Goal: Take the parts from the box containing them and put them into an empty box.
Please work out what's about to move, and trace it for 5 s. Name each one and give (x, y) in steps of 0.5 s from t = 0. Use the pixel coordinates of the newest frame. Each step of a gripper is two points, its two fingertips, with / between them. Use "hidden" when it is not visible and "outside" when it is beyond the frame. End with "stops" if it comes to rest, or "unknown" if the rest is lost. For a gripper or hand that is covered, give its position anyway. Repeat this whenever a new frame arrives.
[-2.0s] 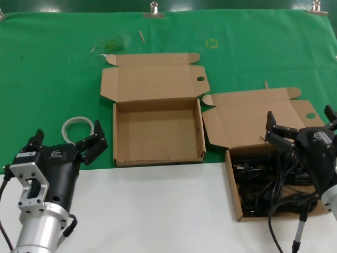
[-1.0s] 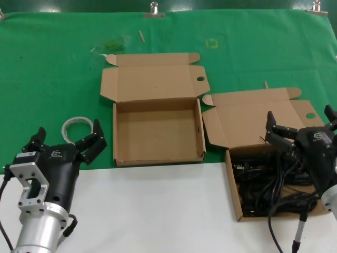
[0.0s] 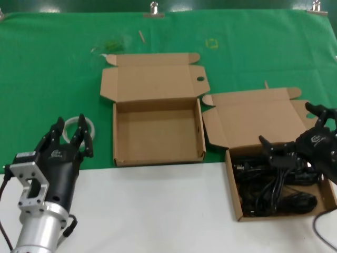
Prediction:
bundled black power cord: (276, 181) (276, 181) (276, 181) (276, 181) (276, 181) (276, 181) (276, 181) (276, 181) (273, 180) (290, 179) (252, 162)
robot's left gripper: (59, 120)/(82, 117) (67, 118)/(75, 116) stops
robot's right gripper: (260, 138)/(304, 106) (264, 164)/(279, 110) (280, 165)/(265, 113) (297, 177)/(267, 135) (297, 194)/(264, 153) (292, 203)/(260, 164) (288, 200)/(260, 166) (283, 205)/(266, 184) (272, 198)/(264, 188) (286, 191)/(281, 185) (240, 162)/(237, 155)

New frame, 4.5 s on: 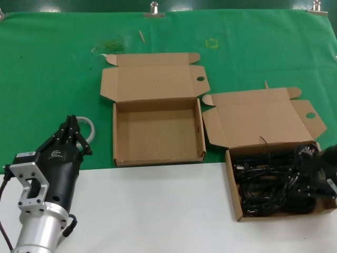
bundled black power cord: (290, 179) (252, 162) (214, 145) (176, 129) (165, 127) (156, 126) (157, 127) stops
robot's left gripper: (68, 117)/(73, 117) (68, 117)/(73, 117) (68, 117)/(73, 117) (68, 117)/(73, 117) (68, 117)/(73, 117) (68, 117)/(73, 117) (68, 117)/(73, 117) (68, 117)/(73, 117) (68, 117)/(73, 117) (65, 118)/(76, 116) (57, 121)/(83, 117)
robot's right gripper: (286, 191)/(281, 185) (240, 162)/(237, 155) (201, 147)/(199, 140) (170, 136)/(168, 129) (149, 139)/(147, 133) (147, 133)/(145, 128) (149, 138)/(147, 131) (155, 139)/(151, 125) (152, 132)/(146, 105) (149, 139)/(147, 96) (147, 136)/(161, 90)

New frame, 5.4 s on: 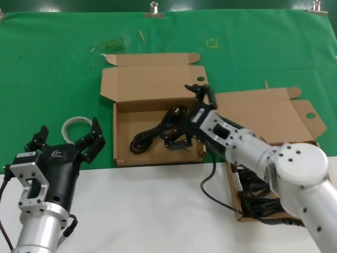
robot's left gripper: (49, 125)/(90, 118) (42, 129)/(96, 121) stops
robot's right gripper: (158, 129)/(186, 88) (188, 121)/(229, 92) (232, 116)/(282, 100) (261, 115)/(315, 106) stops

